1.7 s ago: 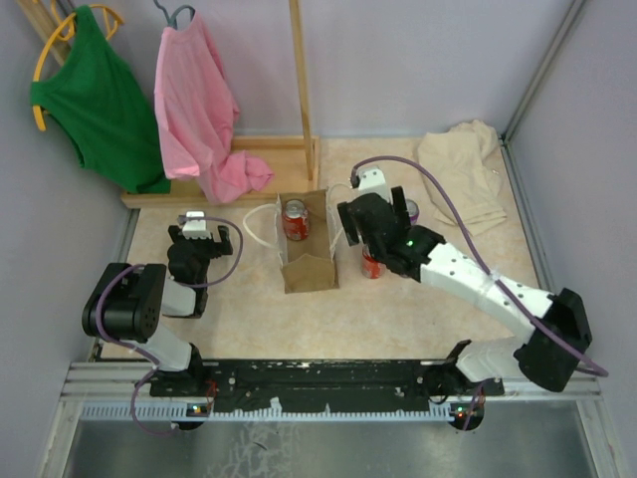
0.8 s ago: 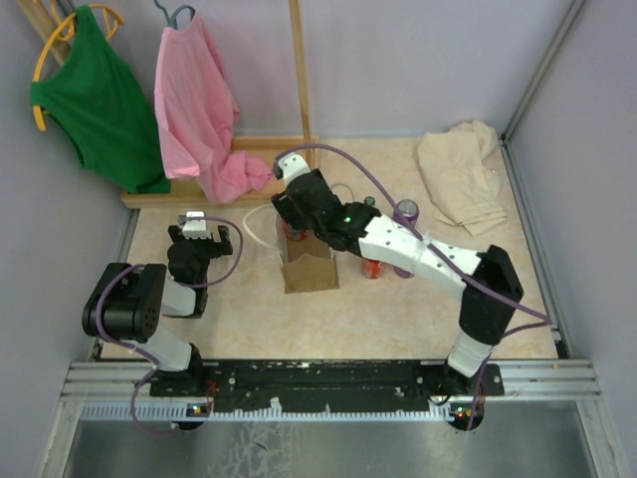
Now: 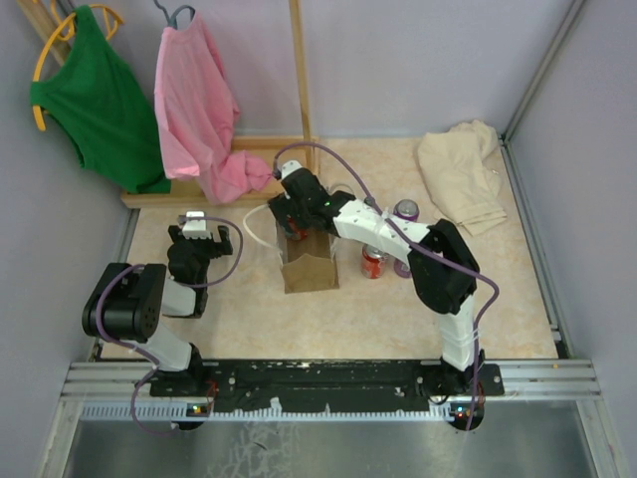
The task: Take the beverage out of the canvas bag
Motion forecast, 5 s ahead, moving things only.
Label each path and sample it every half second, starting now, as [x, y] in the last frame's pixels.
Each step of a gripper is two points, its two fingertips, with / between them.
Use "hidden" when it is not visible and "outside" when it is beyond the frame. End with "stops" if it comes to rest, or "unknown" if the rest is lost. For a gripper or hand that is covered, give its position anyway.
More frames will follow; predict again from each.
red soda can: [296, 220] [295, 218] [288, 208] [286, 208] [287, 209] [287, 209] [287, 209] [288, 209] stops
brown canvas bag: [306, 240] [303, 238] [296, 227] [291, 228] [291, 228] [291, 228] [289, 227] [289, 227] [291, 229] stops
robot's right gripper: [286, 225]/[311, 210] [292, 227]/[306, 219] [294, 215]/[294, 215] [276, 201]/[283, 197] [270, 202]/[297, 188] [274, 203]/[300, 192] [273, 209]/[299, 198] [278, 209]/[297, 202] stops

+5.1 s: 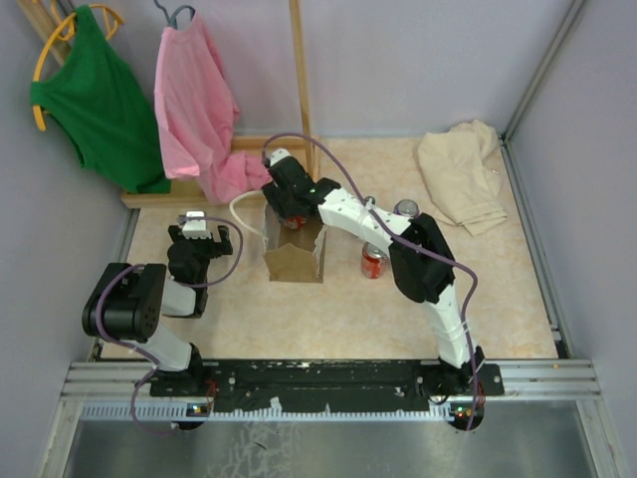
red soda can: [293, 210] [295, 172] [341, 184] [361, 223] [341, 245] stops
robot's right gripper: [281, 211]/[300, 200] [279, 171]/[301, 158] [350, 184]/[378, 173] [347, 235]/[371, 225] [332, 244]/[353, 233] [332, 240]/[353, 231] [331, 241]/[351, 232] [332, 247]/[352, 238] [326, 250]/[355, 237] [333, 222]/[368, 211] [435, 195]/[473, 205]

